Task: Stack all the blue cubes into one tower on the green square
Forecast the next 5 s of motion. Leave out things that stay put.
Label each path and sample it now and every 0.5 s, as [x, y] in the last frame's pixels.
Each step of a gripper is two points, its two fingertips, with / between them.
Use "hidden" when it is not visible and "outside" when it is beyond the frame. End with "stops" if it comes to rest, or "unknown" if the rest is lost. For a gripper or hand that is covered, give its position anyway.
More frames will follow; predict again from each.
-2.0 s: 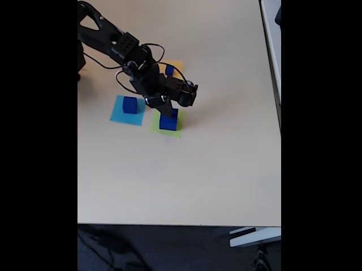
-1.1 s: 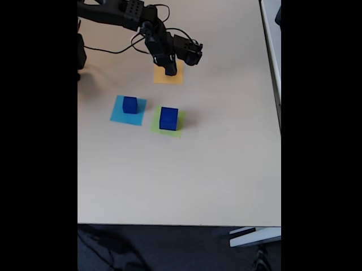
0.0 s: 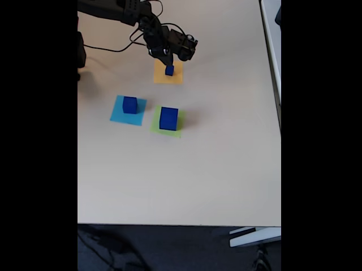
gripper: [173, 62]/[173, 64] [174, 64]/[174, 66] [173, 65]/[173, 67] [173, 67]/[172, 68] [174, 67]/[173, 70] [175, 66]/[174, 70] [181, 64]/[180, 72] [194, 66]/[195, 75] [182, 79]/[180, 93] [159, 80]/[155, 100] [147, 91]/[141, 111]

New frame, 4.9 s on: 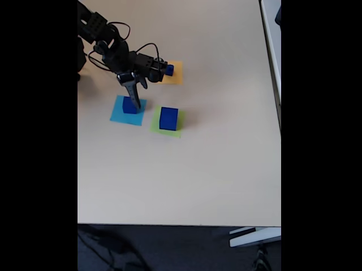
medium blue cube: [130, 105] [130, 105] [130, 105] [132, 102] [138, 97] [158, 102] [169, 108] [174, 103] [170, 109] stops
gripper: [148, 89]/[142, 109] [141, 95]/[136, 114] [135, 100]/[131, 114] [135, 100]/[133, 107] [143, 95]/[141, 102] [165, 99]/[164, 106] [175, 106]/[173, 114] [179, 101]/[177, 108] [175, 106]/[173, 114] stops

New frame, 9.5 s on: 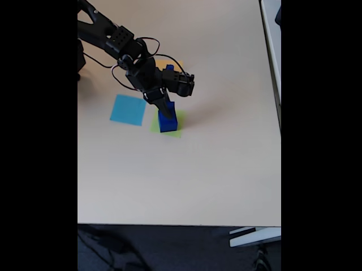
gripper: [171, 110]/[171, 117] [171, 110]/[170, 118] [171, 110]/[170, 120] [182, 103]/[181, 114] [194, 94]/[194, 96] [183, 108]/[183, 108] [166, 134]/[166, 134] [166, 137]/[166, 137] [165, 140]/[165, 140] [167, 138]/[167, 138] [169, 135]/[169, 135]

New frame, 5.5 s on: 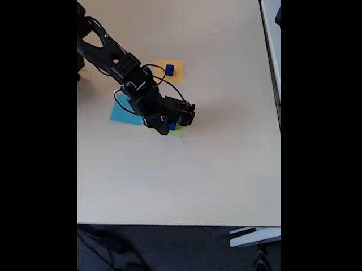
gripper: [169, 133]/[169, 133] [170, 131]/[170, 131] [171, 130]/[171, 130] [173, 128]/[173, 128] [173, 127]/[173, 127] [175, 125]/[175, 125] [172, 126]/[172, 126] [170, 130]/[170, 130] [194, 112]/[194, 112] [211, 90]/[211, 90] [207, 90]/[207, 90]

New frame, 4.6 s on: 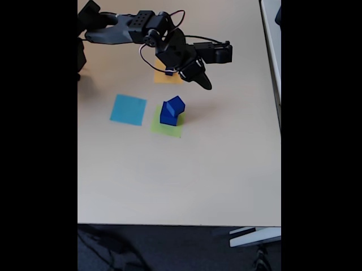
gripper: [212, 88]/[212, 88] [208, 90]/[208, 90] [199, 95]/[199, 95] [194, 96]/[194, 96] [192, 98]/[192, 98] [190, 98]/[190, 98] [188, 98]/[188, 98] [185, 97]/[185, 97] [184, 95]/[184, 95] [181, 95]/[181, 95] [178, 96]/[178, 96]

